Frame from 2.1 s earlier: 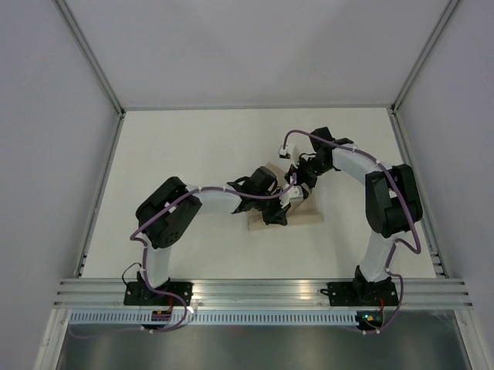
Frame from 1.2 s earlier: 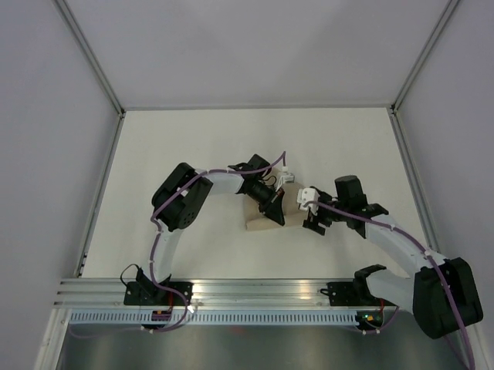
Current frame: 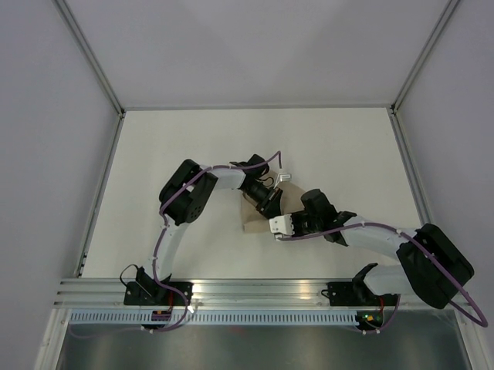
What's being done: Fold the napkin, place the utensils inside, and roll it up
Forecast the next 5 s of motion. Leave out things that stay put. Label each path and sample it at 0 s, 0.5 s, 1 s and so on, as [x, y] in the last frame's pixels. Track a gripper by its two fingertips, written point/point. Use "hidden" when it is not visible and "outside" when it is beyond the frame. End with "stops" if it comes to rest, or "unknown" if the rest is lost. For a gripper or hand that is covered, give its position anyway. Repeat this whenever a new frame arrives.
beige cloth napkin: [274, 204] [274, 204] [274, 203] [278, 205] [284, 210] [286, 210] [287, 210] [287, 209] [286, 208] stops
robot's left gripper: [280, 225]/[282, 226] [265, 191]/[268, 193] [237, 183]/[243, 186] [263, 199]/[271, 209] [282, 218]/[284, 231] [282, 228]/[283, 241] [284, 233]/[284, 233] [287, 226]/[287, 226] stops
robot's right gripper: [287, 223]/[286, 222] [286, 223]/[286, 223] [285, 221]/[285, 221] [286, 225]/[286, 225] [289, 233]/[289, 232] [290, 233]/[290, 232] [291, 232]/[291, 231] [293, 203]/[296, 192] [314, 192]/[323, 178] [298, 224]/[302, 204] [295, 226]/[297, 211]

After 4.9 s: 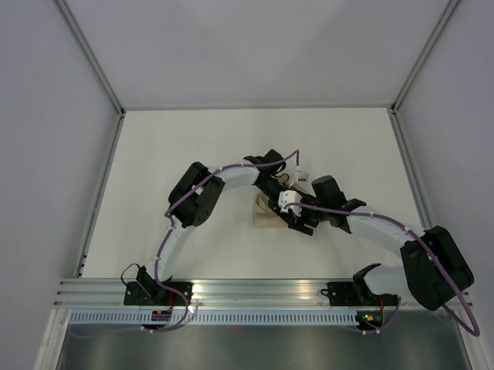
beige cloth napkin: [284, 207] [281, 204] [279, 198] [279, 193] [280, 192] [280, 192] [281, 193] [284, 195] [286, 199] [289, 204] [287, 210]
robot's left gripper: [291, 224]/[291, 224] [288, 222]/[290, 223] [274, 204]/[277, 203] [260, 181]/[264, 182] [278, 197]/[284, 206] [277, 203]/[280, 216] [281, 208]/[281, 211] [286, 210]/[287, 214] [291, 214]/[291, 218] [291, 214]/[292, 216] [290, 221]/[291, 222]
robot's right gripper: [293, 227]/[296, 207] [295, 221]/[296, 217] [288, 210]/[289, 207] [287, 208]/[287, 205] [286, 208]/[286, 206] [286, 211]/[286, 209] [286, 212]/[286, 211] [289, 215]/[291, 208] [299, 189]/[306, 181] [319, 191]/[328, 178] [302, 222]/[307, 200]

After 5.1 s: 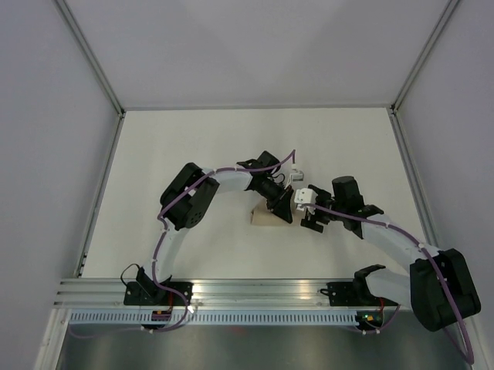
robot's left gripper: [290, 222]/[291, 223] [288, 227]/[288, 228] [287, 228]/[288, 228] [286, 227]/[288, 228] [278, 218]/[282, 220] [246, 184]/[254, 186] [257, 185]/[268, 195] [278, 212]/[283, 231] [288, 218]/[289, 227] [292, 223]/[292, 223] [291, 221]/[291, 221]
robot's right gripper: [302, 222]/[306, 200] [296, 227]/[298, 206] [295, 238]/[295, 217] [292, 227]/[292, 223] [289, 225]/[288, 221] [289, 223]/[288, 220] [289, 222]/[289, 220] [291, 227]/[291, 226] [292, 227]/[292, 226] [295, 227]/[295, 224] [302, 197]/[307, 189]

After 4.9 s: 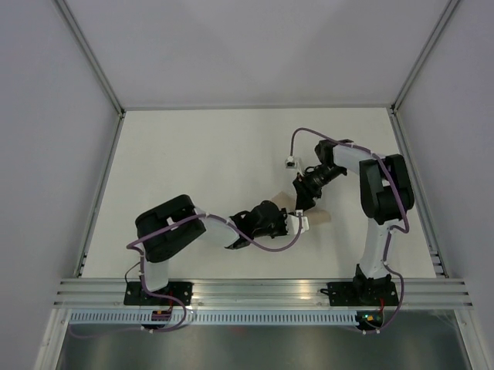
robot's left gripper: [292, 221]/[292, 221] [290, 219]/[290, 219] [290, 218]/[290, 218] [290, 220]/[290, 220] [289, 221]/[290, 223] [272, 204]/[277, 208] [240, 181]/[249, 186] [256, 185]/[269, 200] [276, 204]/[283, 228] [284, 208]/[287, 222] [289, 216]/[289, 220]
robot's right gripper: [296, 212]/[299, 205] [316, 190]/[325, 177] [304, 229]/[308, 207] [295, 230]/[296, 208] [295, 221]/[295, 217] [292, 221]/[292, 217] [291, 219]/[290, 215] [290, 216]/[290, 214] [291, 218]/[291, 216] [292, 219]/[292, 217] [295, 222]/[295, 217]

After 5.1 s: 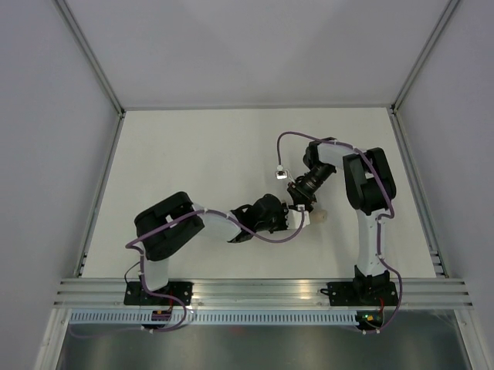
beige cloth napkin: [289, 212] [293, 214] [293, 213] [291, 213] [289, 214] [286, 215] [284, 212] [282, 209] [278, 207] [275, 207] [273, 209]
robot's left gripper: [289, 216]/[290, 220] [293, 216]/[294, 220] [292, 213]/[293, 216] [290, 214]/[291, 216] [288, 217]/[289, 218] [282, 212]/[285, 215] [262, 182]/[267, 184] [236, 179]/[244, 180] [238, 213]/[247, 213] [255, 216]/[263, 214] [256, 212]/[266, 208]
robot's right gripper: [295, 222]/[295, 217] [306, 193]/[312, 183] [315, 200]/[323, 184] [302, 225]/[306, 203] [298, 224]/[299, 209] [297, 218]/[297, 211] [296, 215]/[296, 211] [293, 215]/[294, 210] [286, 214]/[287, 210] [281, 214]/[283, 211] [278, 215]/[280, 213]

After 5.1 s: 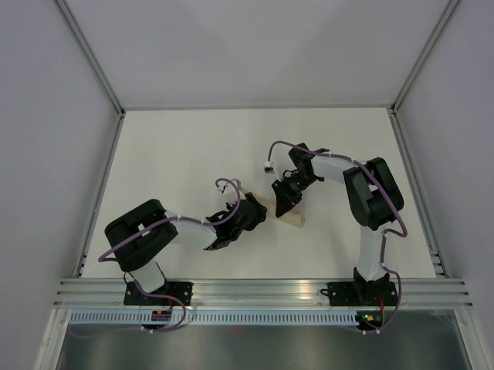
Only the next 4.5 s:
beige cloth napkin: [272, 209] [272, 208] [271, 207] [270, 200] [267, 193] [268, 186] stops
robot's left gripper: [256, 211]/[266, 208] [257, 209]/[266, 204] [259, 207]/[266, 204] [258, 194]/[264, 192] [259, 183]/[266, 183] [264, 175]/[271, 177] [262, 175]/[271, 178] [261, 172]/[271, 174] [242, 153]/[253, 155] [215, 175]/[228, 177]
robot's right gripper: [277, 216]/[279, 214] [276, 217]/[278, 215] [276, 217]/[278, 215] [280, 211]/[286, 205] [291, 200]/[298, 194] [298, 192]/[305, 185] [301, 190]/[309, 182] [302, 189]/[311, 182] [310, 180]/[320, 173] [332, 168]/[346, 158]

